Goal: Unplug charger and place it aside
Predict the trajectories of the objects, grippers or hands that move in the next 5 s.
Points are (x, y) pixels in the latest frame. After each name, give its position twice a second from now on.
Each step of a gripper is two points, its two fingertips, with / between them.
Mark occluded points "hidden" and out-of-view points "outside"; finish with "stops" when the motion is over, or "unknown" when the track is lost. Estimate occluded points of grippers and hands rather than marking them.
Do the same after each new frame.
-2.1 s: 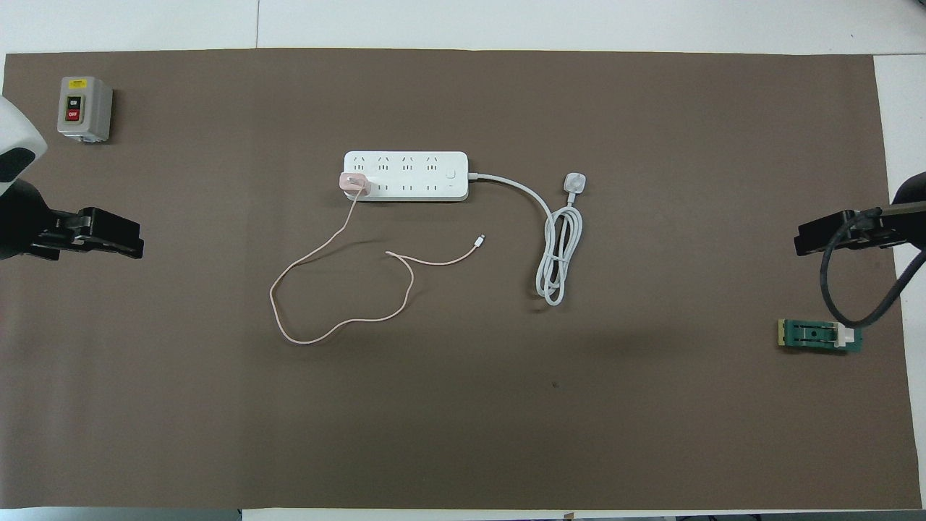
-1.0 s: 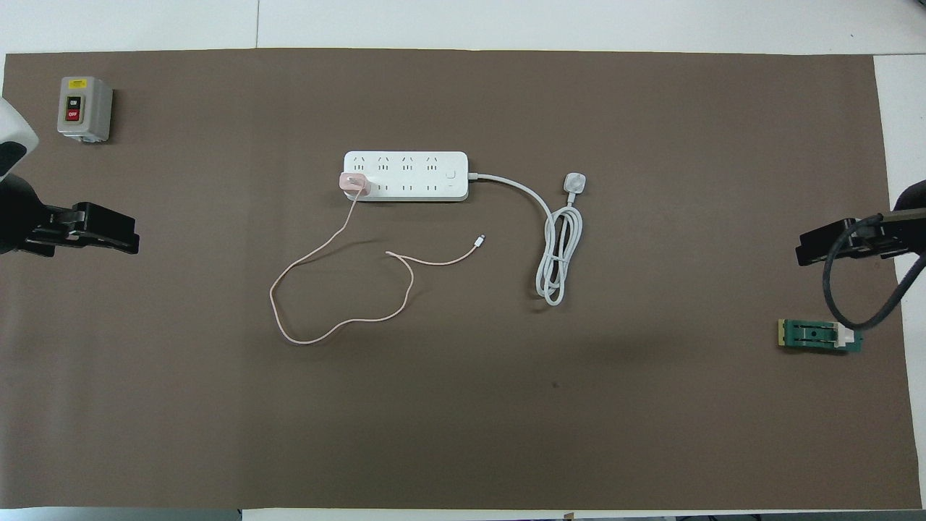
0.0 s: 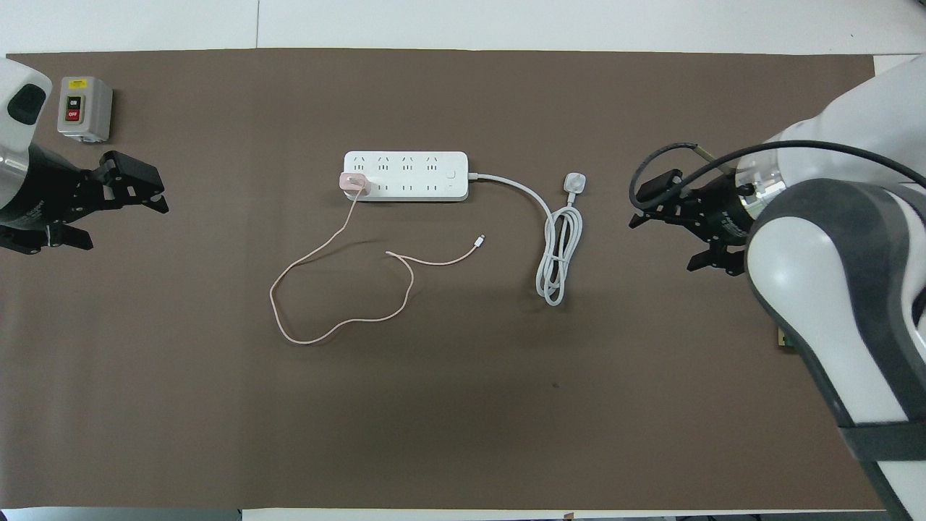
robot's left gripper: (158, 205)/(87, 239) (210, 179)/(160, 234) (254, 166)/(234, 228) (299, 147)/(293, 204) (332, 150)/(331, 203) (346, 154)/(349, 205) (346, 157)/(349, 207) (349, 158)/(352, 208) (353, 160)/(356, 210) (355, 164)/(358, 209) (358, 176)/(359, 197)
robot's right gripper: (690, 261)/(637, 222) (560, 243)/(536, 188) (496, 198)/(488, 143) (472, 196)/(467, 147) (458, 203)/(451, 156) (447, 190)/(443, 143) (447, 191)/(442, 144) (446, 194)/(439, 147) (446, 195)/(438, 148) stops

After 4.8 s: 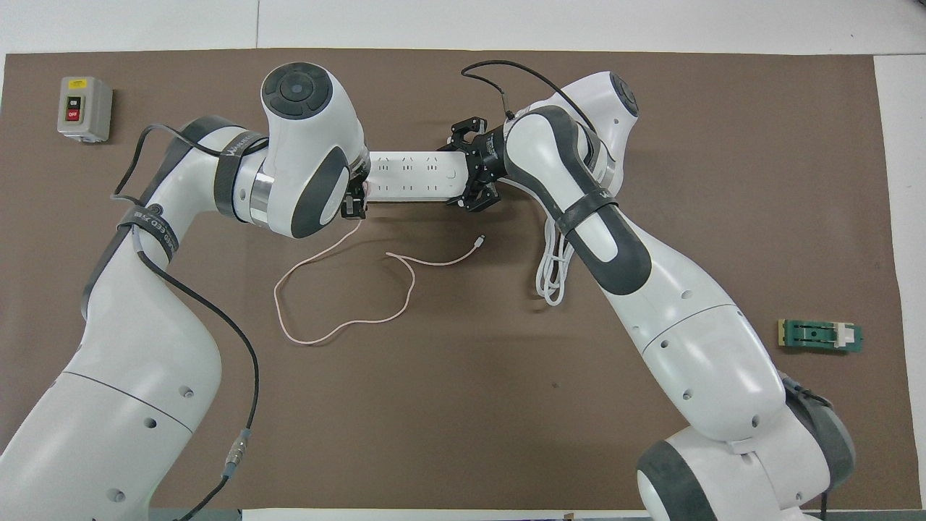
pink charger with cable: (353, 182) (354, 181) (344, 168) (314, 172) (249, 200) (186, 234) (156, 240) stops
robot's left gripper: (357, 170)/(359, 205) (358, 177)/(359, 194) (347, 150)/(348, 169) (329, 174)/(319, 191) (263, 198)/(245, 207) (174, 243)/(155, 247) (136, 240)/(79, 241) (111, 199)/(41, 215) (118, 197)/(45, 218) (114, 209)/(40, 230) (120, 233)/(42, 249)
robot's right gripper: (449, 200)/(441, 155) (449, 200)/(441, 155) (449, 200)/(441, 155) (450, 200)/(441, 154) (457, 196)/(449, 149) (481, 195)/(472, 145) (603, 207)/(572, 156) (725, 205)/(670, 172) (814, 186)/(749, 180) (916, 181)/(837, 189) (903, 219)/(823, 223)

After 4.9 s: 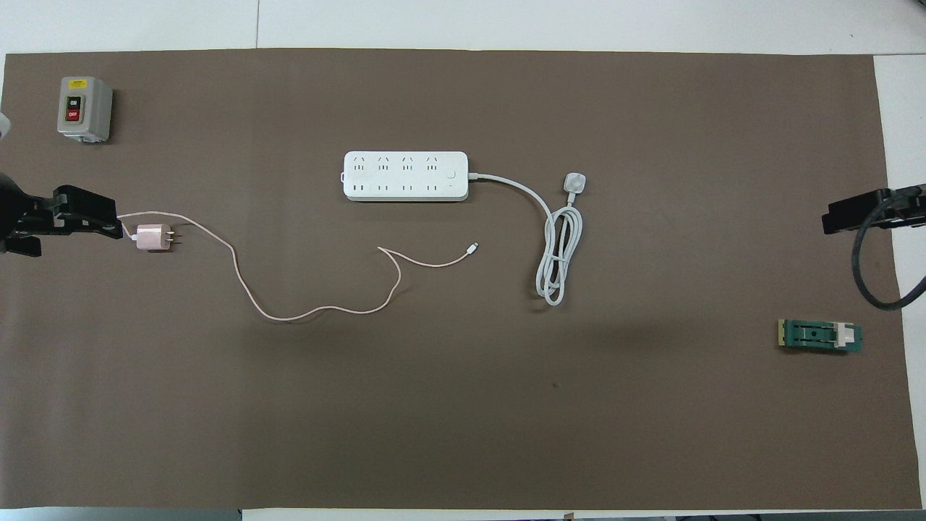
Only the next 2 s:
robot's left gripper: (112, 229)/(35, 247) (133, 241)/(56, 247) stops

